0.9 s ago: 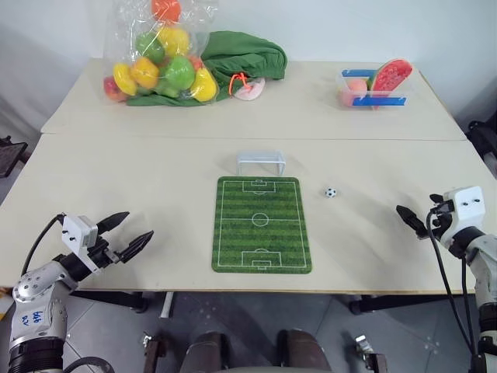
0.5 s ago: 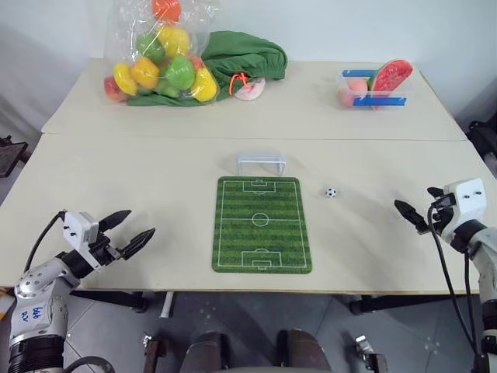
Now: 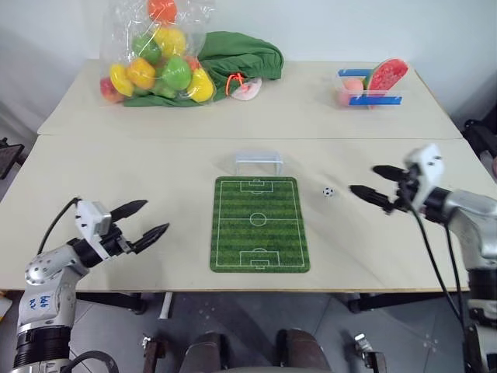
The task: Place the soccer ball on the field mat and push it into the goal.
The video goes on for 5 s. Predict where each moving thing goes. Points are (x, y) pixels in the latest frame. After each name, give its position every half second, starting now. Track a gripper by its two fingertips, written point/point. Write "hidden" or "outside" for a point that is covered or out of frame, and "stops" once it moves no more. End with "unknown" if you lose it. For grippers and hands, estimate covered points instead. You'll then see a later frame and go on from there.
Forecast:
small black and white soccer ball: (328, 192) (329, 192) (332, 192) (274, 232) (265, 250) (264, 253) (263, 252) (252, 255) (250, 252) stops
left gripper: (148, 200)/(169, 224) (163, 204)/(182, 229) (179, 205)/(194, 234) (192, 221)/(201, 254) (192, 230)/(199, 266) (193, 228)/(201, 264) (195, 225)/(204, 261) (196, 225)/(204, 260) (195, 225)/(203, 260) (195, 227)/(202, 262) (194, 229)/(200, 264)
right gripper: (349, 187)/(372, 168) (332, 192)/(345, 179) (319, 194)/(324, 186) (265, 239)/(265, 227) (256, 258)/(255, 246) (255, 261)/(253, 249) (254, 260)/(251, 248) (244, 263)/(242, 251) (242, 263)/(239, 248) (240, 263)/(239, 252) (239, 263)/(239, 257)

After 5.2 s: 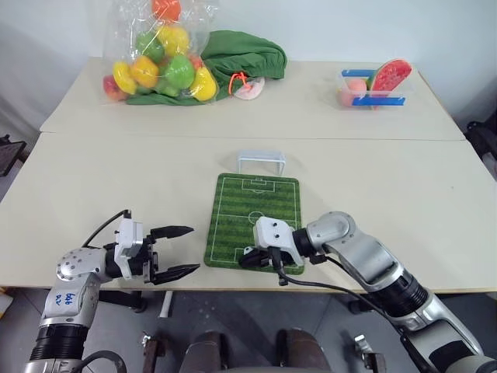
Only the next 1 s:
small black and white soccer ball: (249, 252) (246, 177) (248, 163)
left gripper: (194, 229)/(200, 265) (193, 212)/(200, 248) (166, 191)/(182, 221)
right gripper: (238, 263)/(239, 259) (269, 166)/(269, 163) (309, 206)/(312, 192)

